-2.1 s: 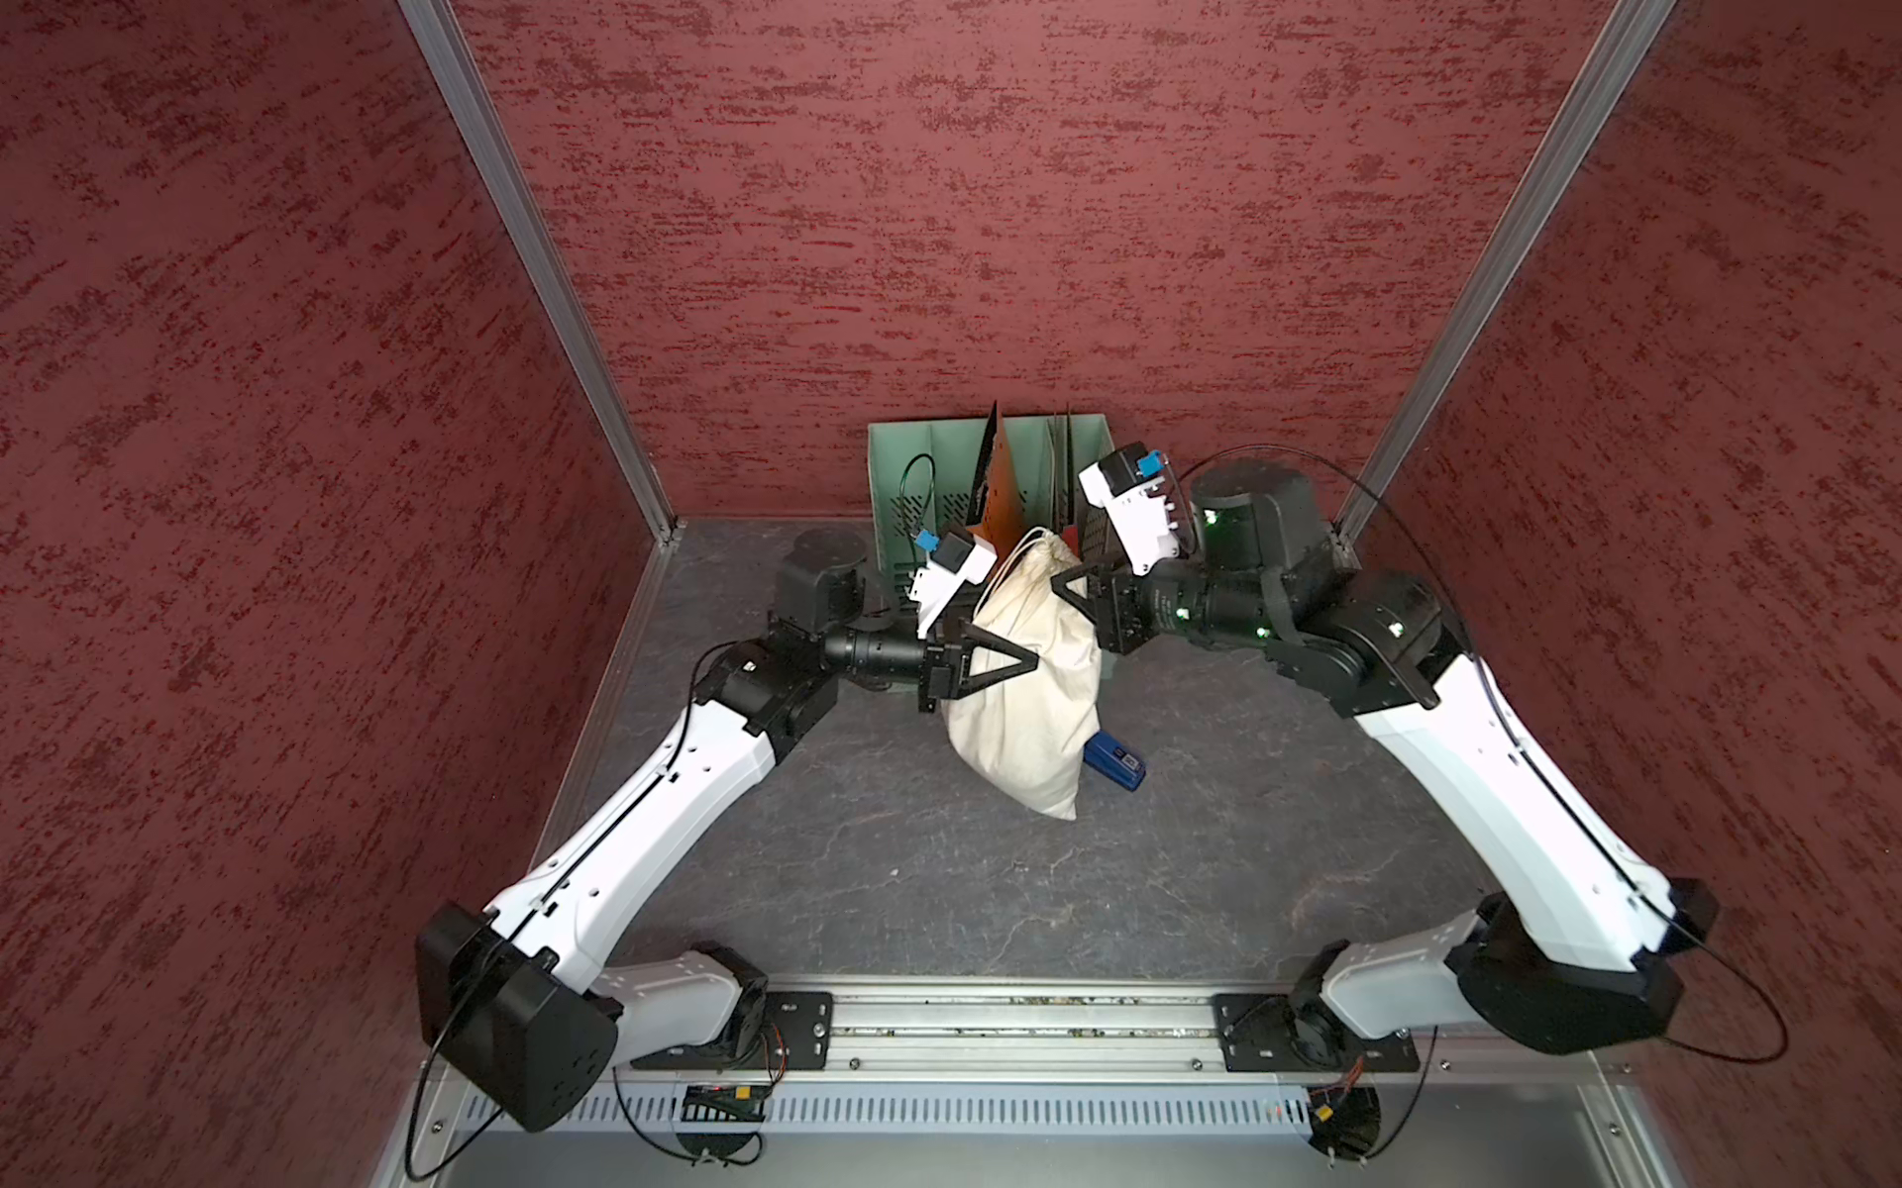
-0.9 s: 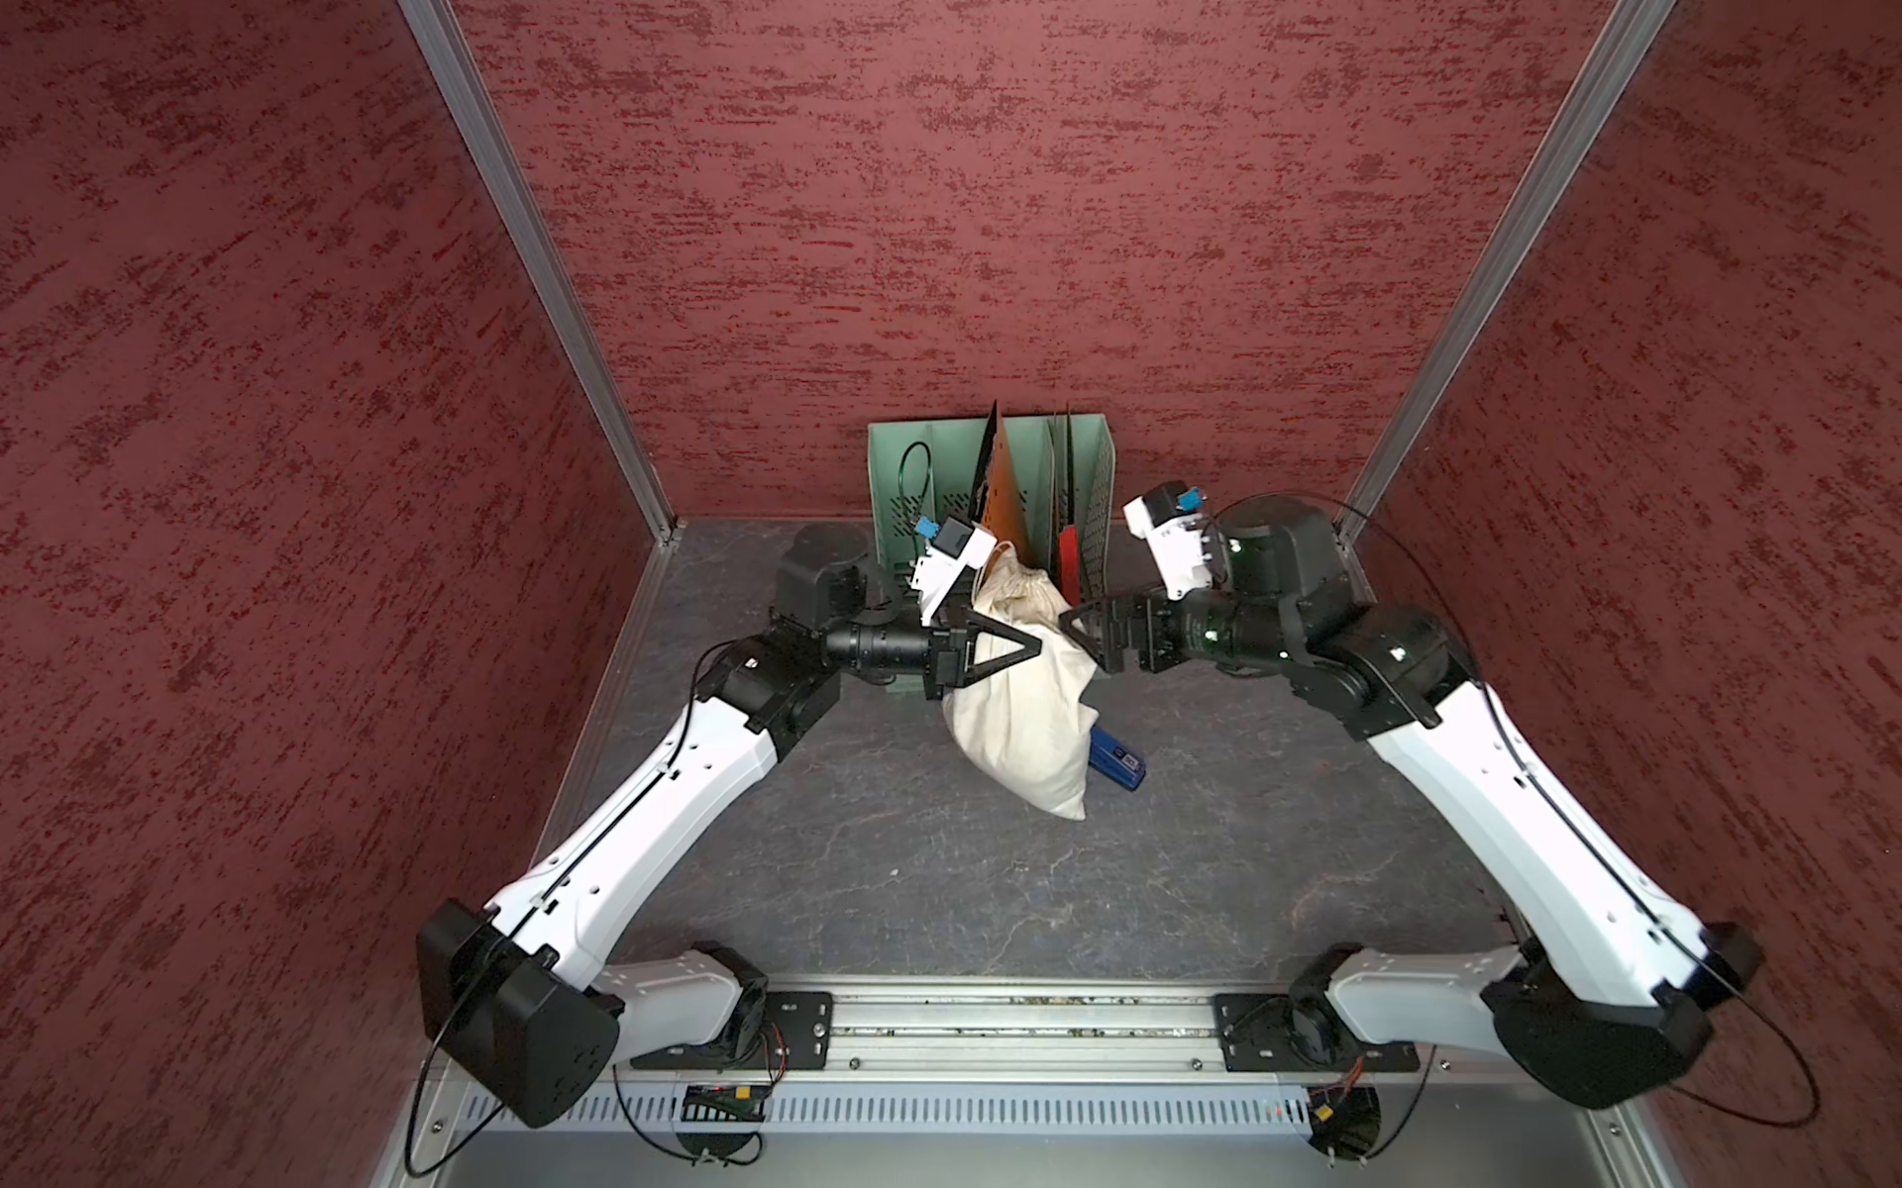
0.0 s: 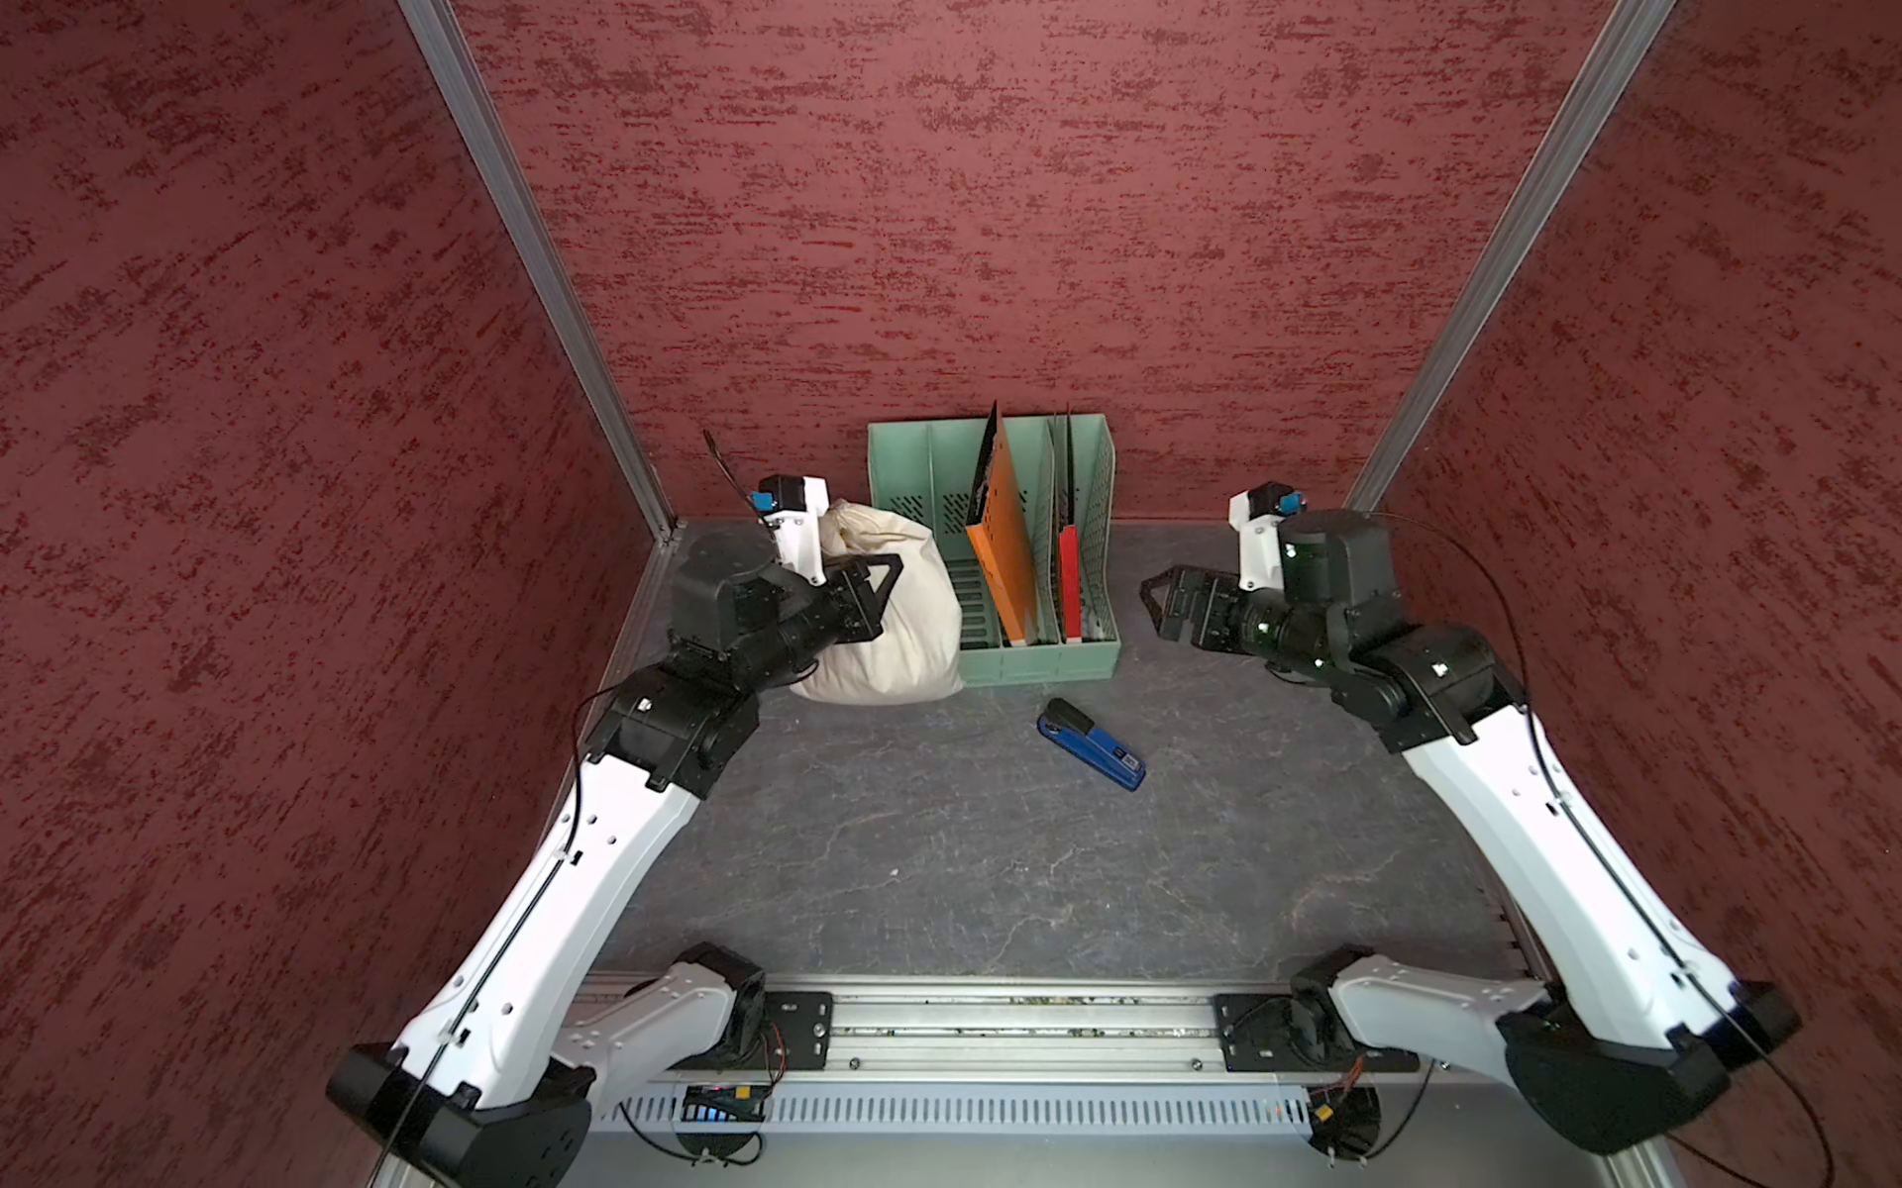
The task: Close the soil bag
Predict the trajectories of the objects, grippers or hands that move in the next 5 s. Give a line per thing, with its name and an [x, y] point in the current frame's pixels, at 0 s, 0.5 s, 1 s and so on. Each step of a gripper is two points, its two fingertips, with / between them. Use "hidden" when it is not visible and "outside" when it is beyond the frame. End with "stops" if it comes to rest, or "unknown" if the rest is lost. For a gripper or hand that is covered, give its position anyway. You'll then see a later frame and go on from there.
cream cloth soil bag: [877, 609] [828, 639] [801, 652] [793, 653] [800, 650] [817, 644] [830, 670] [836, 690] stops
robot's left gripper: [897, 562]/[899, 562] [824, 579]/[826, 579] [802, 576]/[804, 575] [767, 576]/[769, 574] [785, 572]/[787, 571] [818, 572]/[820, 571] [832, 603]/[834, 602] [847, 642]/[848, 641] [841, 675]/[857, 663] [829, 679]/[884, 640] [825, 682]/[881, 642]
robot's right gripper: [1145, 588]/[1221, 600] [1132, 593]/[1207, 604] [1126, 596]/[1202, 604] [1112, 588]/[1185, 595] [1100, 576]/[1171, 583] [1104, 580]/[1175, 587] [1115, 594]/[1186, 603] [1119, 604]/[1189, 616] [1124, 620]/[1193, 634] stops

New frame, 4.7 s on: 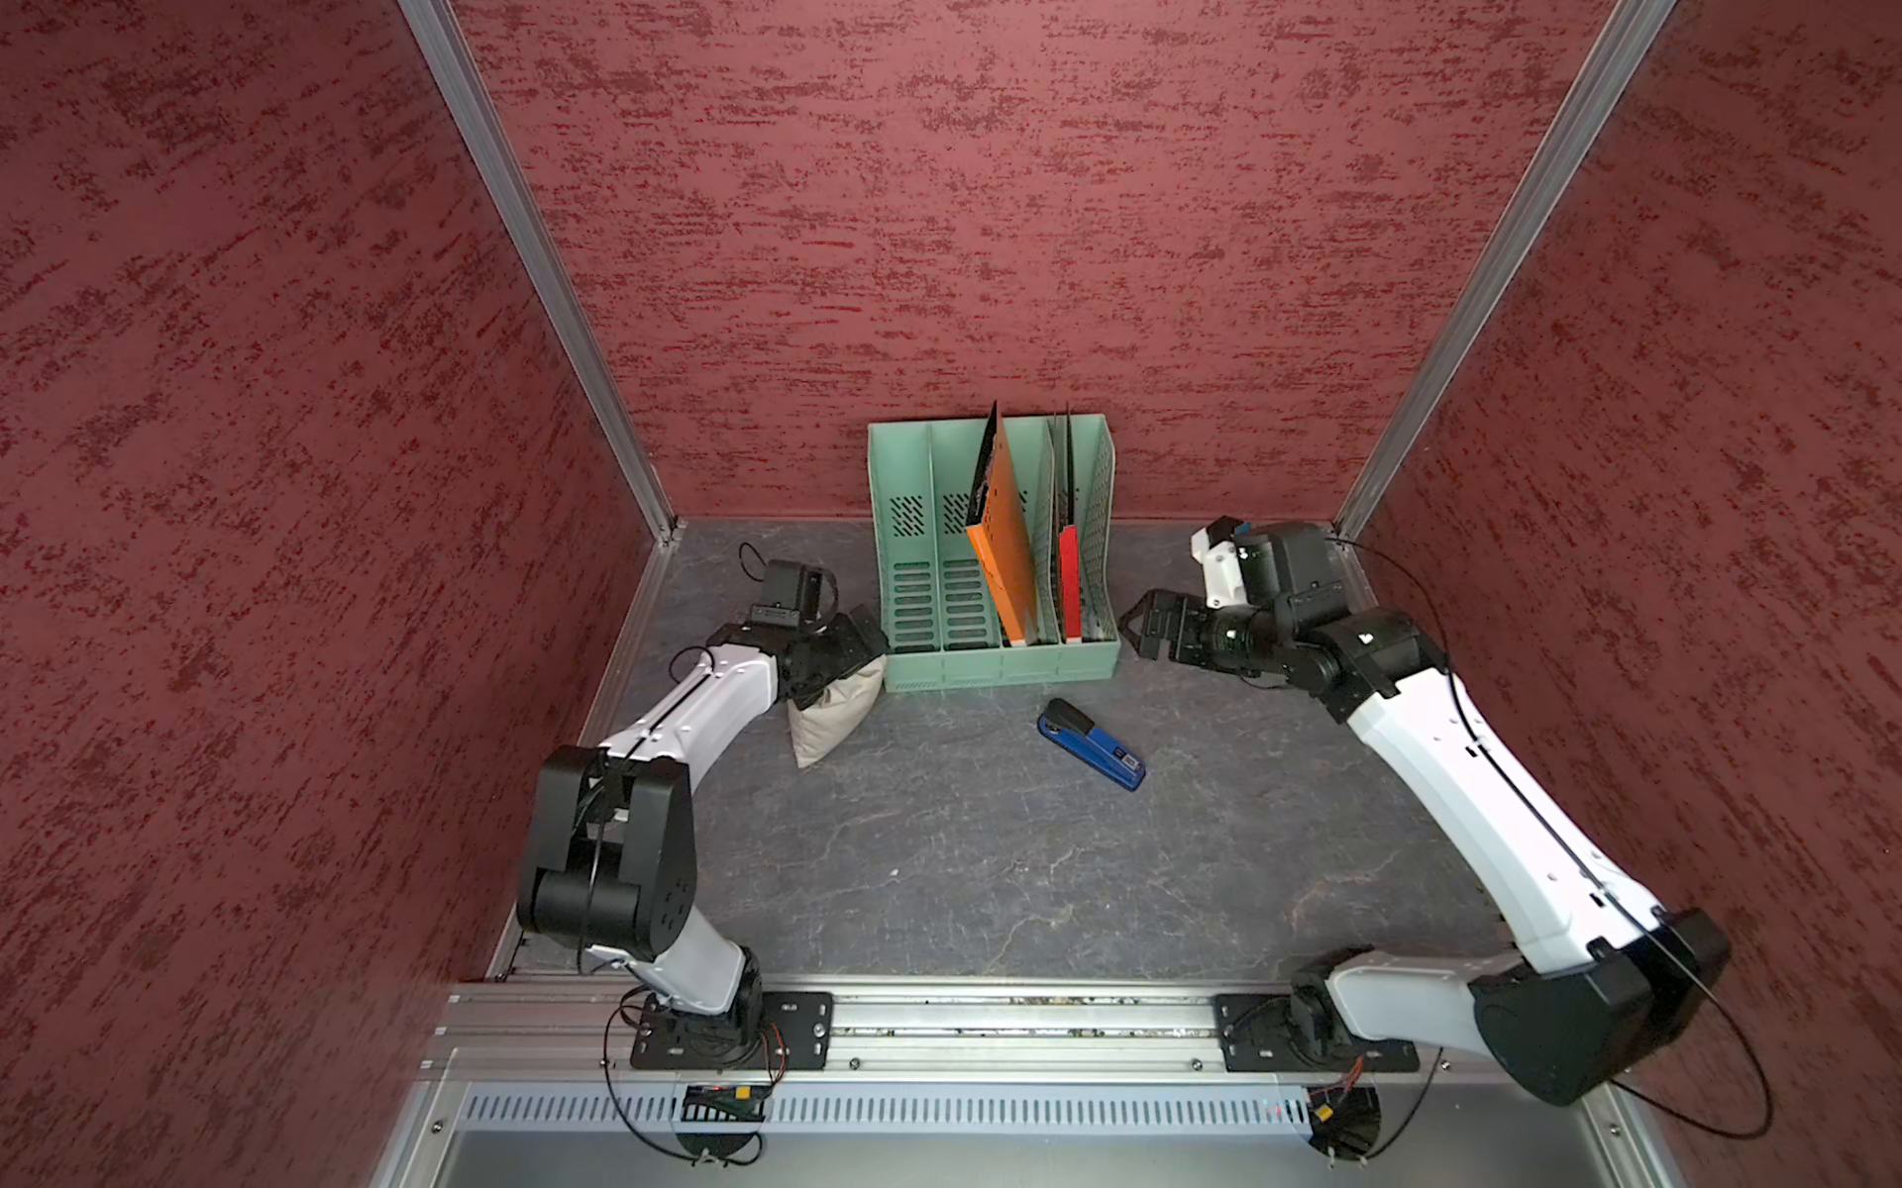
robot's left gripper: [829, 679]/[883, 640] [818, 685]/[875, 646] [794, 691]/[855, 651] [762, 668]/[831, 635] [702, 657]/[781, 628] [676, 681]/[750, 649] [708, 683]/[775, 658] [720, 673]/[785, 655] [737, 656]/[803, 648] [748, 657]/[814, 657] [759, 658]/[825, 662]
robot's right gripper: [1122, 624]/[1190, 638] [1126, 630]/[1195, 643] [1160, 642]/[1230, 652] [1172, 643]/[1246, 648] [1195, 632]/[1273, 634] [1241, 629]/[1320, 639] [1258, 653]/[1334, 665] [1245, 661]/[1316, 670] [1238, 649]/[1307, 655] [1229, 654]/[1297, 656] [1224, 663]/[1291, 665]

